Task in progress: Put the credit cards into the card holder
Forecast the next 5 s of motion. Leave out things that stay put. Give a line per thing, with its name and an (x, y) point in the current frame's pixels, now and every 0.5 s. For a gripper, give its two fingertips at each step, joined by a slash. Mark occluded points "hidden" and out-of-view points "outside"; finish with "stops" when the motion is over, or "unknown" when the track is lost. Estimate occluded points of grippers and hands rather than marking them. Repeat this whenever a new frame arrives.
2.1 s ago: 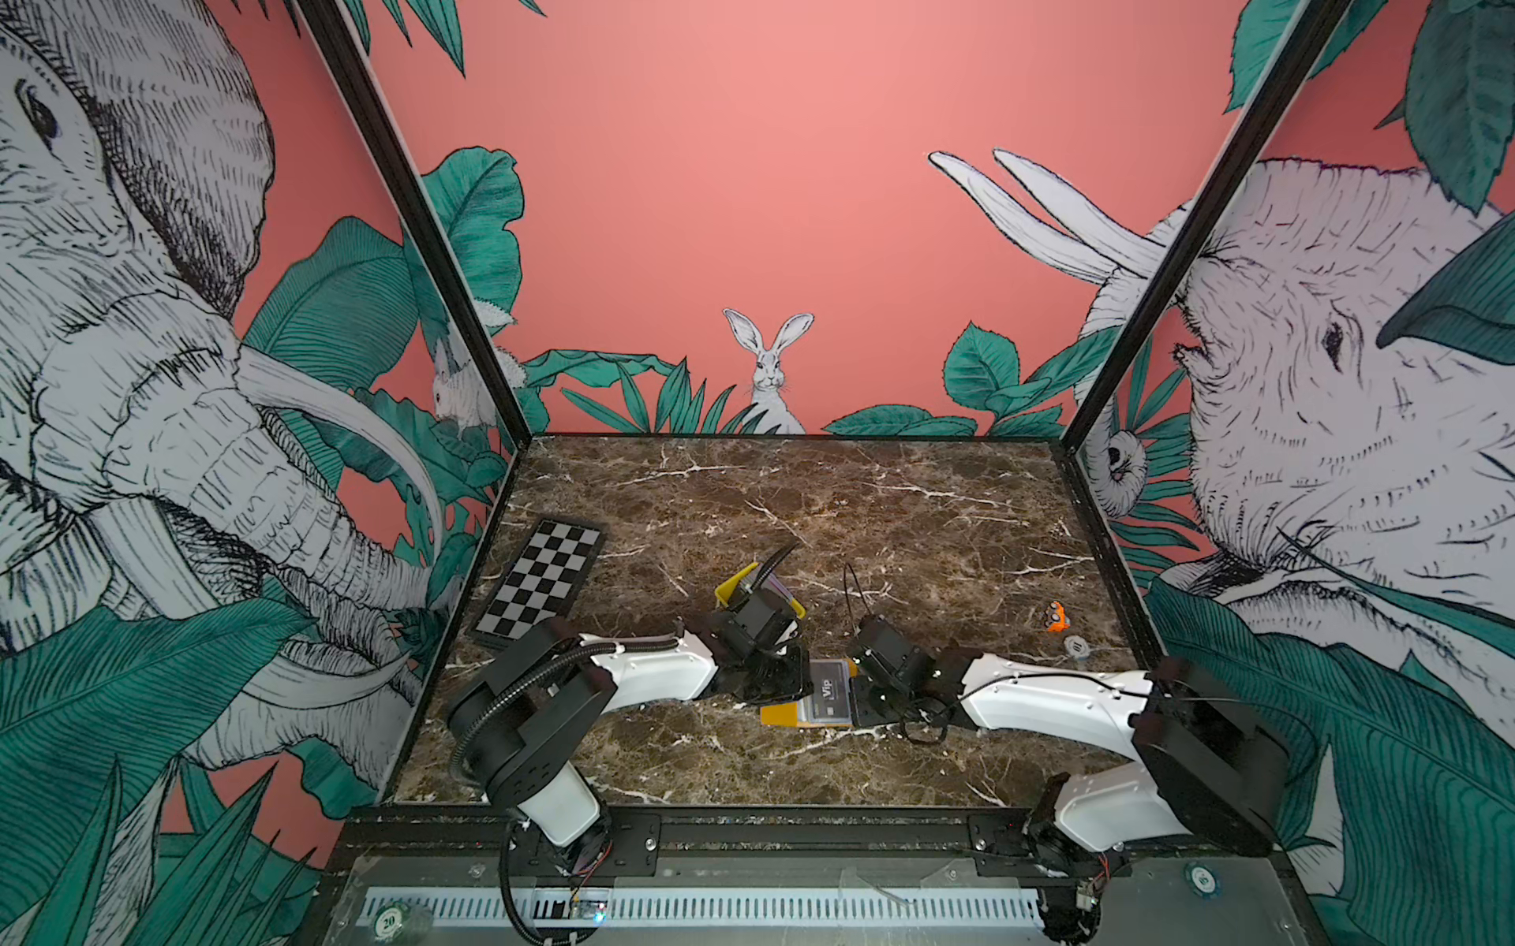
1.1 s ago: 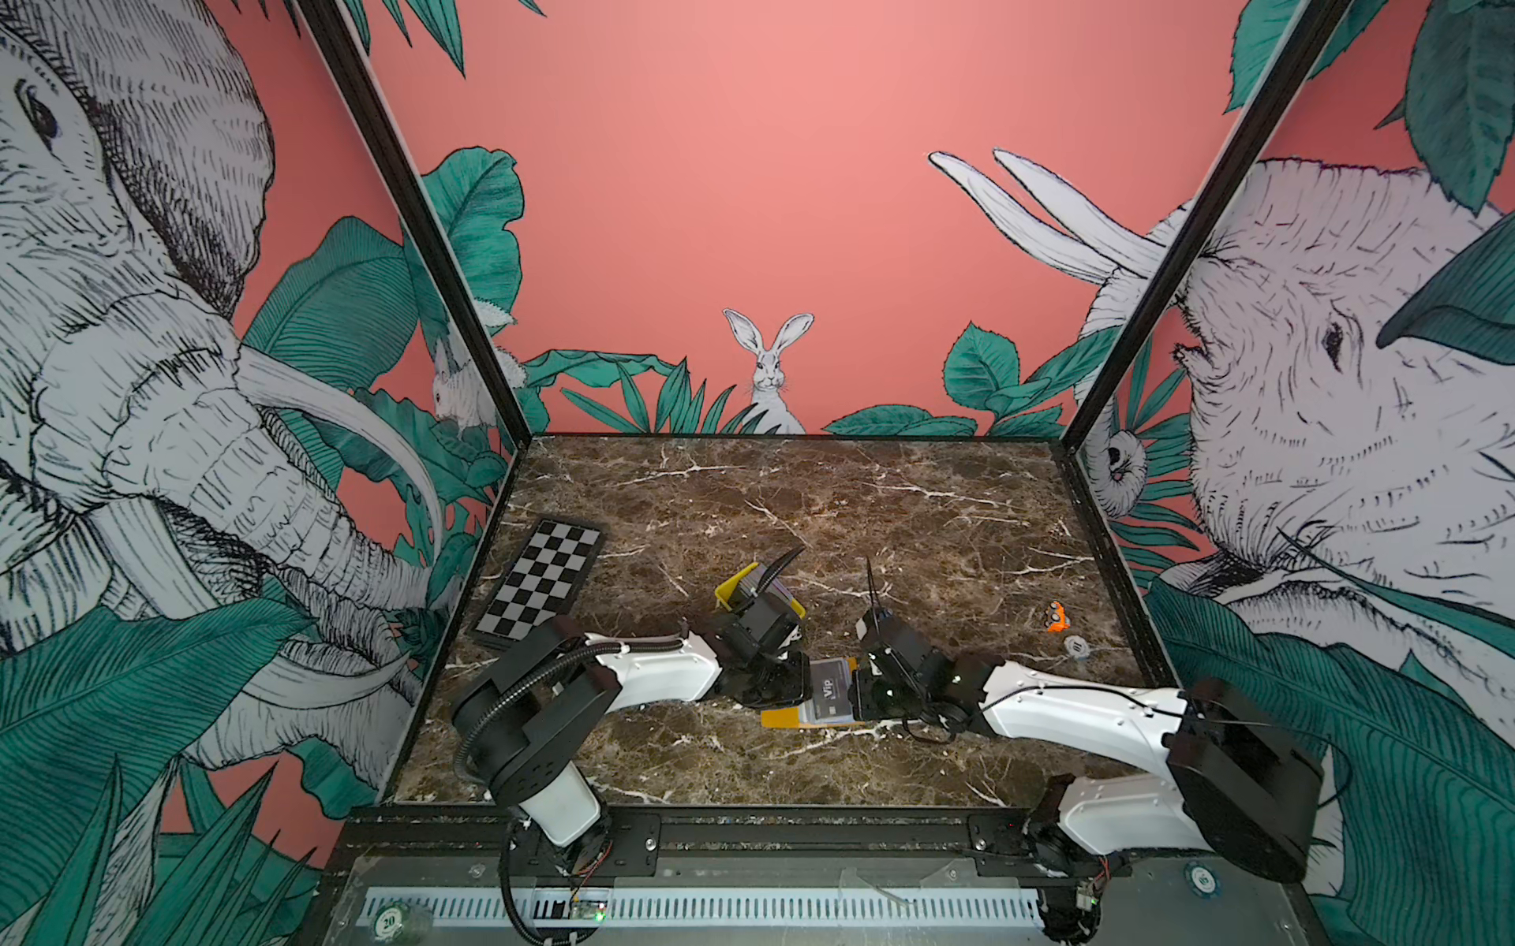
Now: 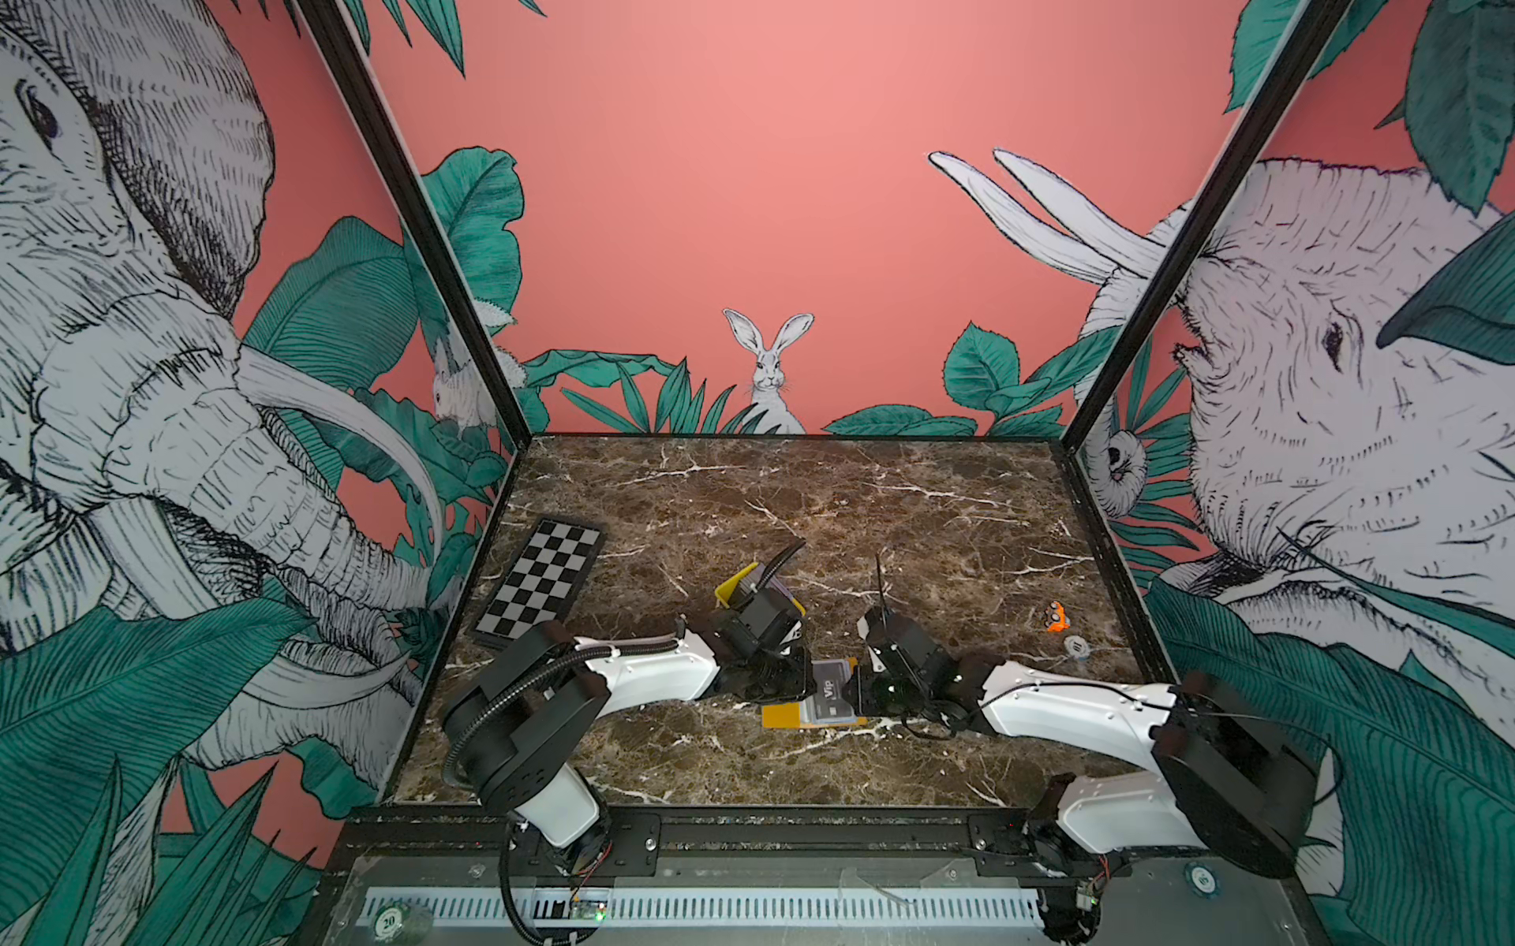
black VIP credit card: (833, 688) (833, 687) (831, 686) (825, 686) (810, 684) hidden (788, 693) stops
robot's left gripper: (812, 691)/(816, 690) (813, 696)/(814, 696) (813, 696)/(814, 696) (814, 676)/(819, 675) (772, 663)/(779, 662) (761, 674)/(769, 672) (756, 678)/(765, 675) (749, 664)/(758, 662) (739, 640)/(748, 638) (738, 605)/(747, 604) (741, 609)/(748, 608)
robot's right gripper: (836, 694)/(843, 695) (834, 694)/(843, 695) (832, 694)/(837, 694) (828, 694)/(835, 695) (797, 687)/(811, 686) (772, 697)/(793, 693) (782, 700)/(802, 694) (825, 671)/(846, 665) (812, 651)/(828, 645) (794, 643)/(806, 638) (768, 632)/(777, 629)

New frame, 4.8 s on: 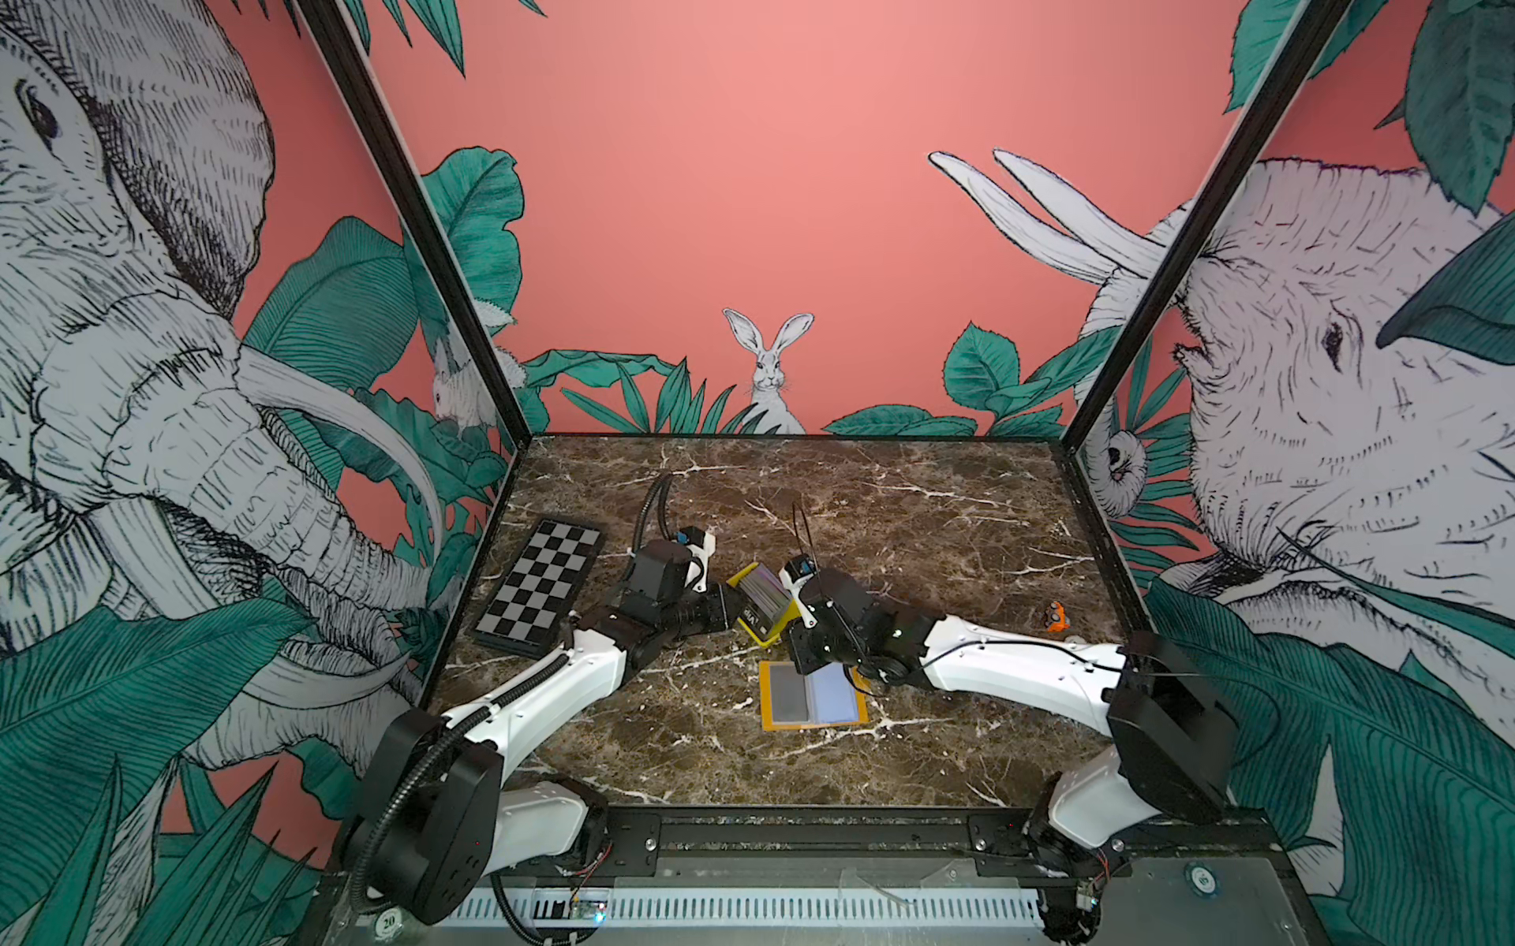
robot's right gripper: (777, 636)/(787, 632) (768, 624)/(777, 622) (760, 625)/(768, 623) (760, 621)/(765, 620) (763, 621)/(763, 621) (755, 621)/(755, 621) stops

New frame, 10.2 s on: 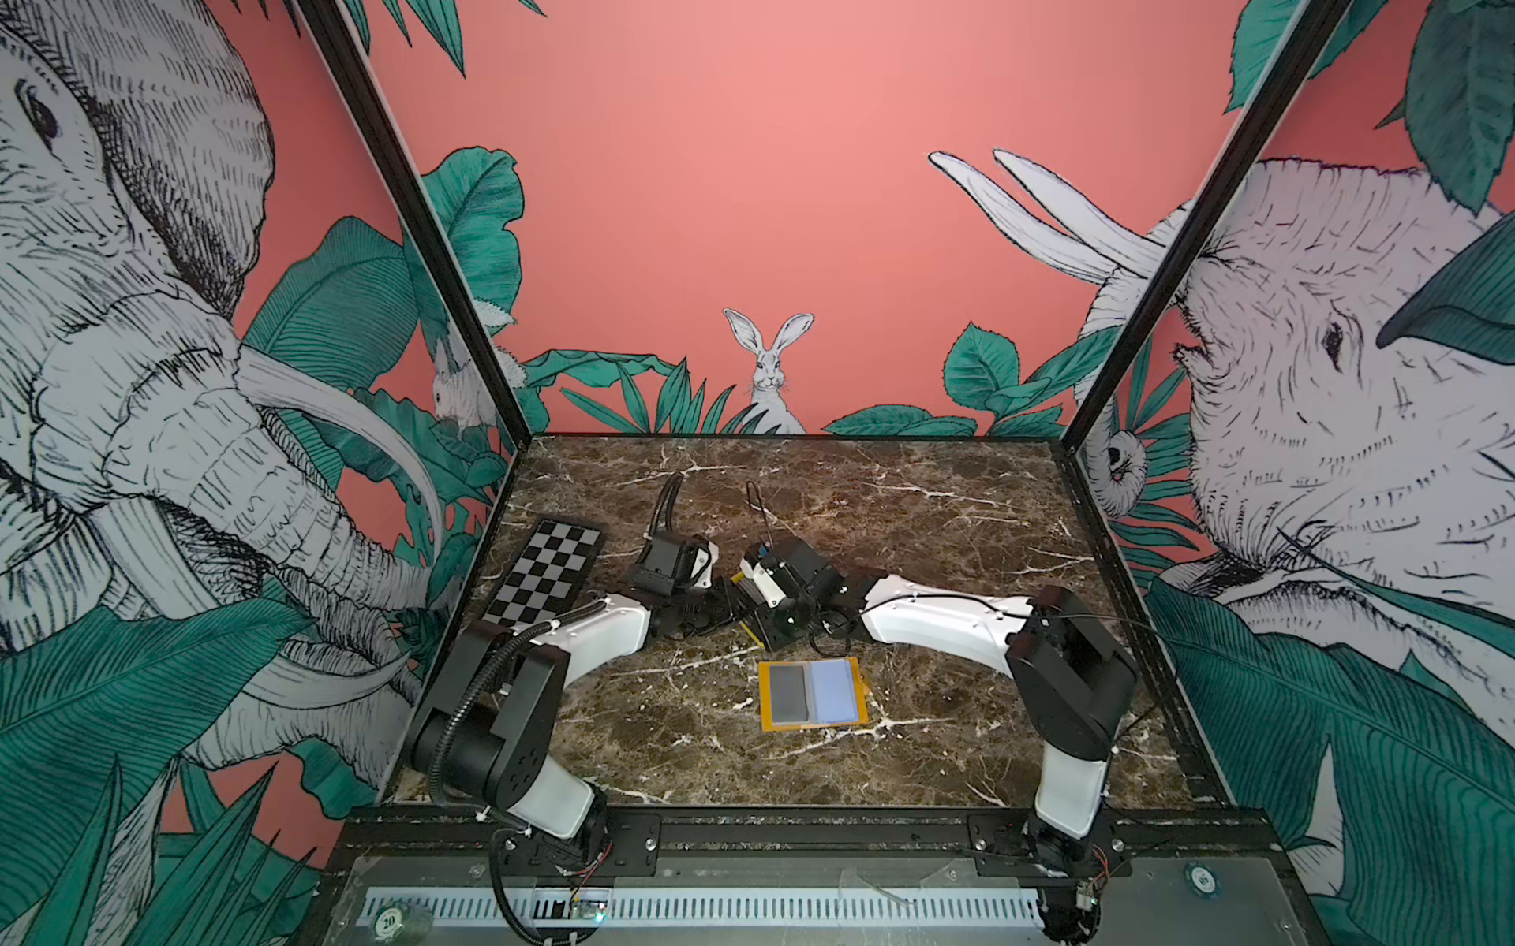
black VIP credit card: (753, 610) hidden hidden hidden hidden hidden (753, 610) (767, 596) (810, 558) (833, 546) (837, 543)
robot's left gripper: (741, 612)/(753, 606) (740, 613)/(753, 607) (740, 613)/(752, 608) (739, 613)/(751, 608) (738, 614)/(750, 608) (736, 615)/(749, 609) (735, 605)/(747, 600) (750, 591)/(760, 586) (787, 583)/(793, 580) (807, 559)/(809, 555) (818, 551)/(820, 548)
robot's right gripper: (745, 630)/(751, 627) (742, 631)/(748, 628) (740, 629)/(748, 625) (742, 628)/(748, 625) (753, 636)/(755, 635) (756, 632)/(756, 632) (763, 624)/(764, 624) (787, 607)/(787, 607) (828, 581)/(828, 581) (863, 574)/(863, 574) (855, 570)/(855, 570)

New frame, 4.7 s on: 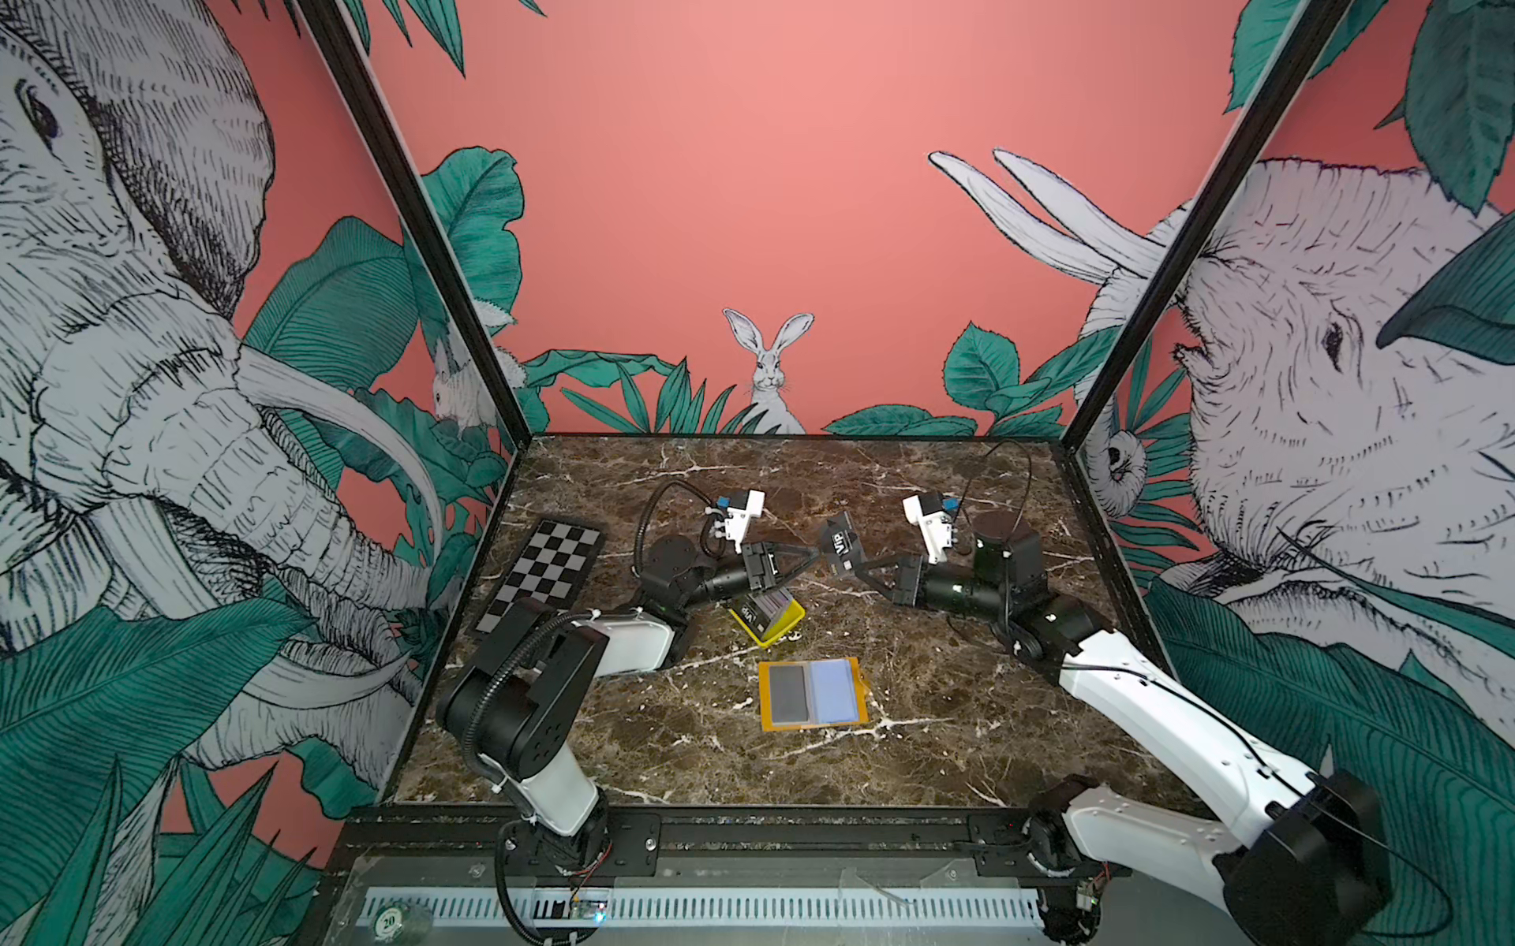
black VIP credit card: (843, 542) (833, 544) (826, 551) (814, 565) (796, 623) (790, 664) (788, 674) (790, 680) (791, 686) stops
robot's left gripper: (816, 554)/(818, 551) (819, 548)/(819, 546) (818, 546)/(818, 546) (804, 564)/(804, 564) (781, 622)/(781, 622) (784, 657)/(784, 657) (780, 667)/(780, 667) (783, 674)/(783, 674) (784, 679)/(784, 679) (791, 684)/(791, 684) (797, 684)/(797, 684)
robot's right gripper: (859, 573)/(859, 573) (851, 575)/(851, 575) (846, 585)/(846, 585) (834, 646)/(838, 646) (861, 692)/(866, 691) (862, 705)/(868, 705) stops

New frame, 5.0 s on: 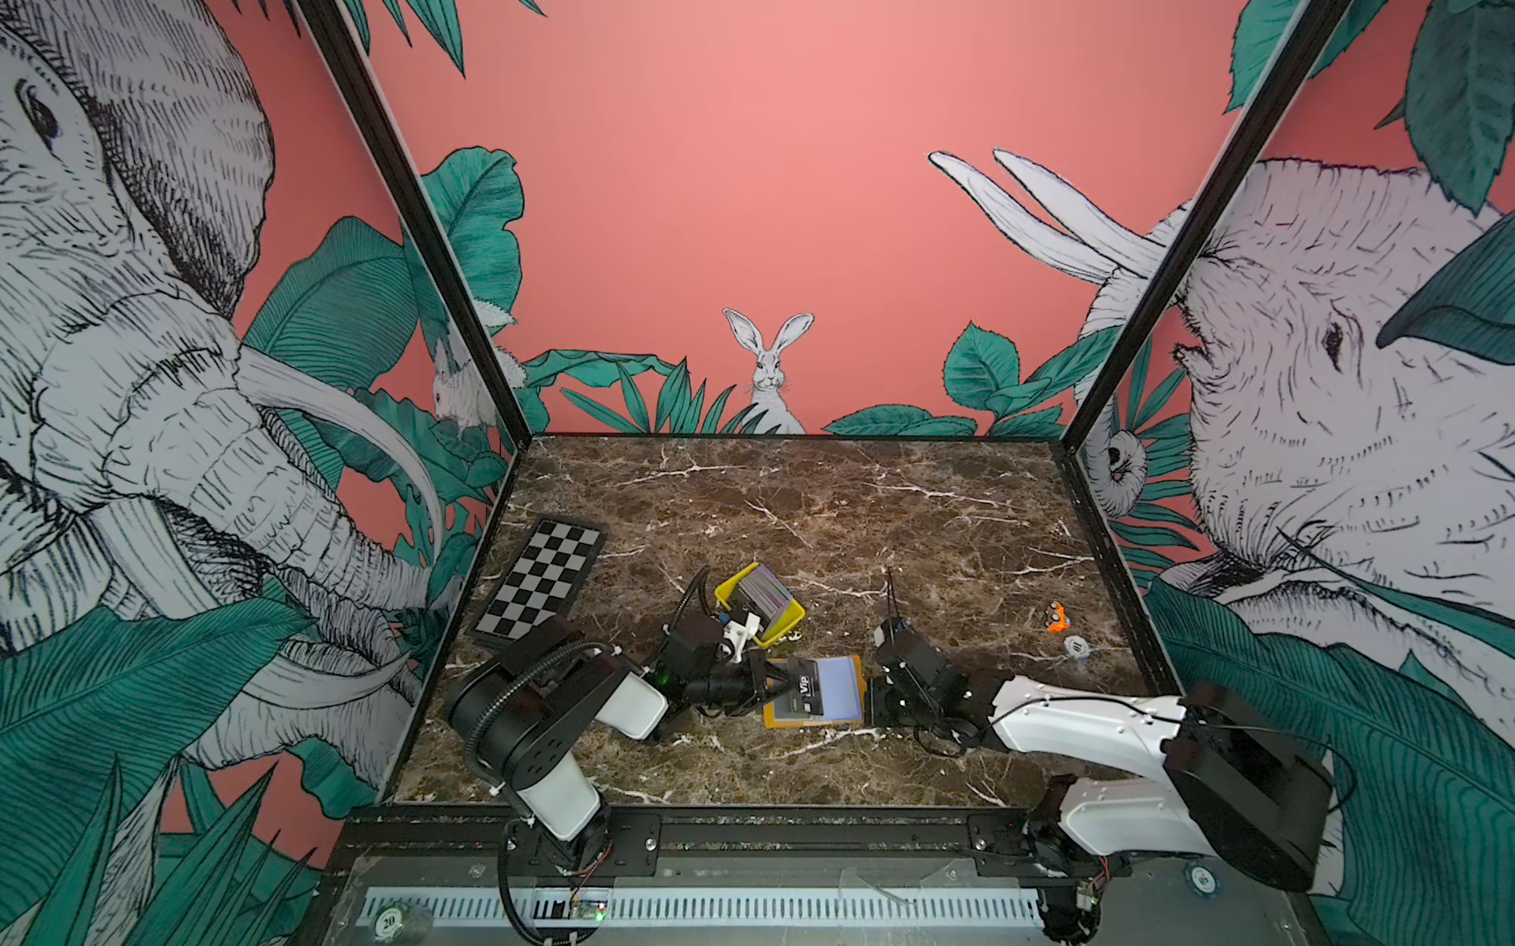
black VIP credit card: (800, 688) (805, 691) (810, 688) (814, 688) (815, 688) (817, 688) (820, 688) (827, 688) (833, 688) stops

